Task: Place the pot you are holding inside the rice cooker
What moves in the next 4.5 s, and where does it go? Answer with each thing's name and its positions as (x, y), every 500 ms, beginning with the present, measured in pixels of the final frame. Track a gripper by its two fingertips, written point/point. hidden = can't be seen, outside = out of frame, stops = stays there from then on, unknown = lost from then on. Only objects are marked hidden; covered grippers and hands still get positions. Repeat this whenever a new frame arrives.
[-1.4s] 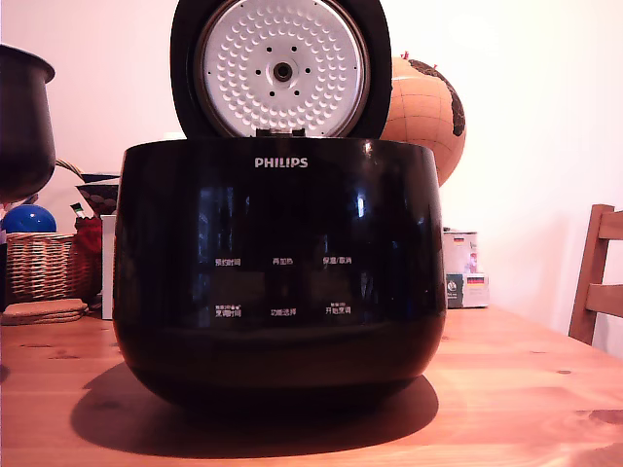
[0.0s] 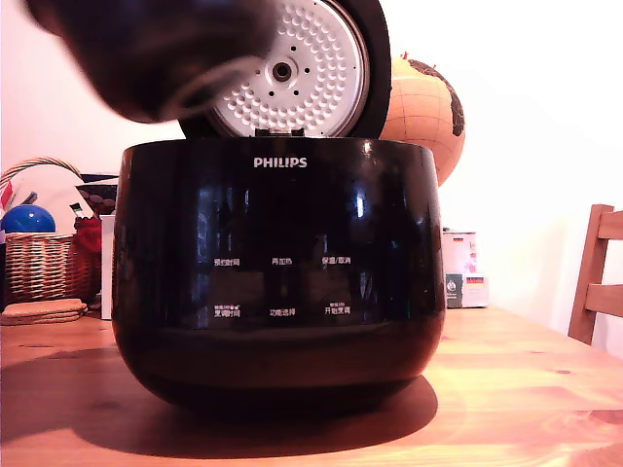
black inner pot: (159, 37) (266, 50) (274, 91) (278, 145) (279, 167) (280, 180) (279, 216) stops
black robot gripper: (52, 31)/(64, 24) (155, 41)/(167, 34) (183, 62)/(196, 56) (197, 115)/(209, 108) (205, 135)/(218, 129) (209, 142)/(223, 136) (226, 130)/(247, 126) (238, 69)/(254, 65) outside outside

